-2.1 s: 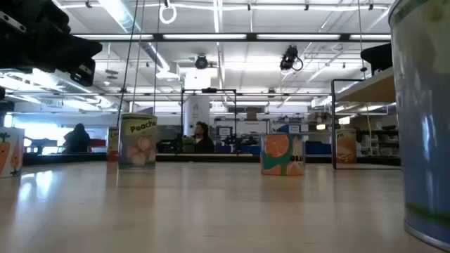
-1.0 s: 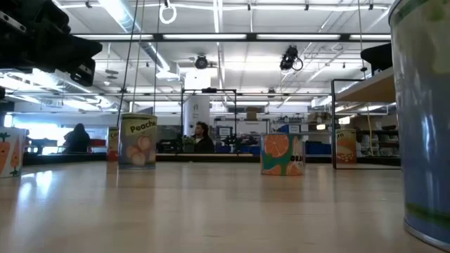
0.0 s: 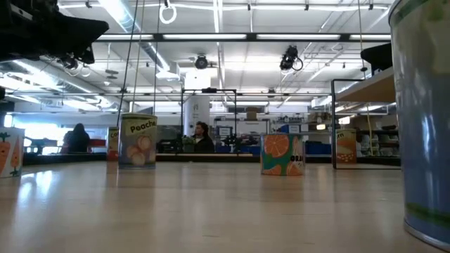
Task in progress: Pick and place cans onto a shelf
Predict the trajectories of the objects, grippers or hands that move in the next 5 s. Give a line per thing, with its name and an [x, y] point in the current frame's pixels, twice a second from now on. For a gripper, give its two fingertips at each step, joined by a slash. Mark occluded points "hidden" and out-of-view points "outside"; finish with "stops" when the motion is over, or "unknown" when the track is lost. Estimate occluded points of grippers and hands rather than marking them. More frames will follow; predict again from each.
robot's left gripper: [108, 27]/[107, 27] [113, 35]/[113, 35] stops
robot's right gripper: [359, 54]/[357, 55] [354, 36]/[353, 37] outside [345, 14]/[345, 15] [297, 59]/[308, 62] [318, 93]/[346, 94] [324, 118]/[353, 115] [326, 118]/[357, 117] [327, 128]/[357, 129] [332, 129]/[361, 130] [330, 128]/[358, 128]

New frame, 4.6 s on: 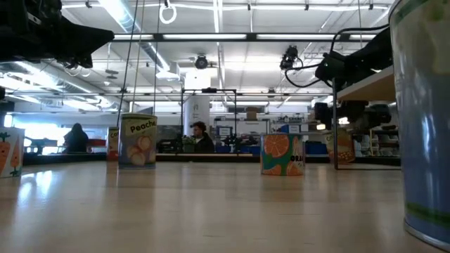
orange corn can: [340, 147] [337, 146] [336, 146] [336, 146] [337, 146] [339, 146] [333, 129] [314, 86] [338, 50] [382, 37] [386, 46]
robot's right gripper: [330, 128]/[358, 129] [329, 126]/[356, 127] [326, 125]/[353, 124] [322, 126]/[349, 125] [324, 126]/[351, 125] [326, 126]/[352, 126] [325, 119]/[347, 120] [311, 64]/[330, 70] outside/[332, 21] [393, 6]/[363, 27] [400, 7]/[363, 30]

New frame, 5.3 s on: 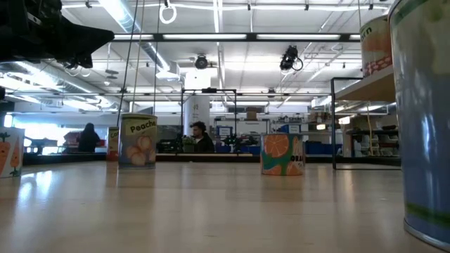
orange corn can: [118, 144] [118, 144] [118, 144] [118, 144] [118, 144] [118, 144] [115, 144] [121, 144] [132, 143] [166, 134] [200, 126]
robot's left gripper: [113, 36]/[113, 35] [113, 35]/[113, 35] [117, 29]/[117, 28] [110, 68]/[118, 62] [109, 108]/[135, 101] [109, 121]/[136, 119] [101, 128]/[130, 127] [103, 134]/[131, 135] [115, 136]/[140, 136] [163, 130]/[180, 124] [201, 112]/[210, 106]
robot's right gripper: outside outside outside outside outside outside outside outside outside outside/[261, 2] [236, 26]/[235, 42]

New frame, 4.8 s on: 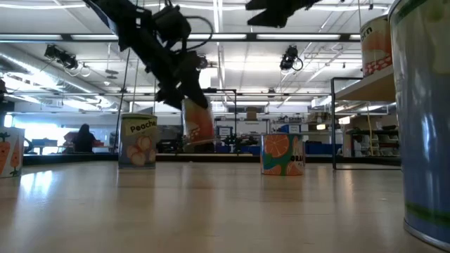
orange corn can: [198, 122] [204, 132] [211, 143] [211, 143] [211, 143] [212, 143] [212, 124] [212, 96] hidden hidden hidden
robot's left gripper: [194, 113]/[206, 105] [214, 121]/[221, 117] [217, 118]/[222, 117] [180, 60]/[181, 49] [116, 78]/[114, 59] [102, 87]/[110, 65] [110, 84]/[110, 62] [120, 79]/[120, 55] [123, 76]/[124, 52] stops
robot's right gripper: [244, 8]/[246, 23] [234, 52]/[231, 66] [234, 77]/[231, 87] [216, 56]/[220, 78] [195, 81]/[202, 93] [203, 119]/[208, 124] [204, 127]/[209, 131] [228, 16]/[228, 37] outside outside/[412, 3] [440, 14]/[411, 39]

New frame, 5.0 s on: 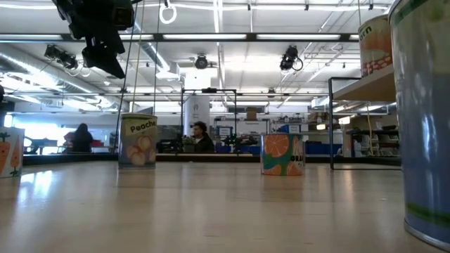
small pinkish can: [293, 154] [293, 154] [293, 154] [293, 154] [293, 154] [295, 154] hidden [256, 5] hidden hidden hidden
robot's left gripper: [123, 76]/[124, 52] [123, 76]/[124, 52] [123, 76]/[124, 52] [123, 76]/[124, 52] [146, 59]/[148, 29] [156, 48]/[158, 16] [174, 20]/outside [177, 15]/outside stops
robot's right gripper: [440, 14]/[411, 39] [441, 24]/[407, 48] outside [268, 35]/[279, 54] [271, 120]/[296, 123] [277, 144]/[306, 142] [280, 150]/[303, 149] [242, 60]/[256, 69] outside outside outside/[417, 10]

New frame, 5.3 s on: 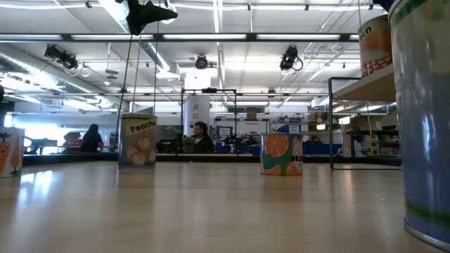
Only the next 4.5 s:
robot's right gripper: outside/[412, 28] outside/[403, 33] outside [269, 7]/[252, 30] [262, 98]/[249, 108] [286, 124]/[268, 128] [292, 118]/[278, 125] [272, 102]/[266, 113] [280, 134]/[266, 141] [294, 151]/[279, 153]

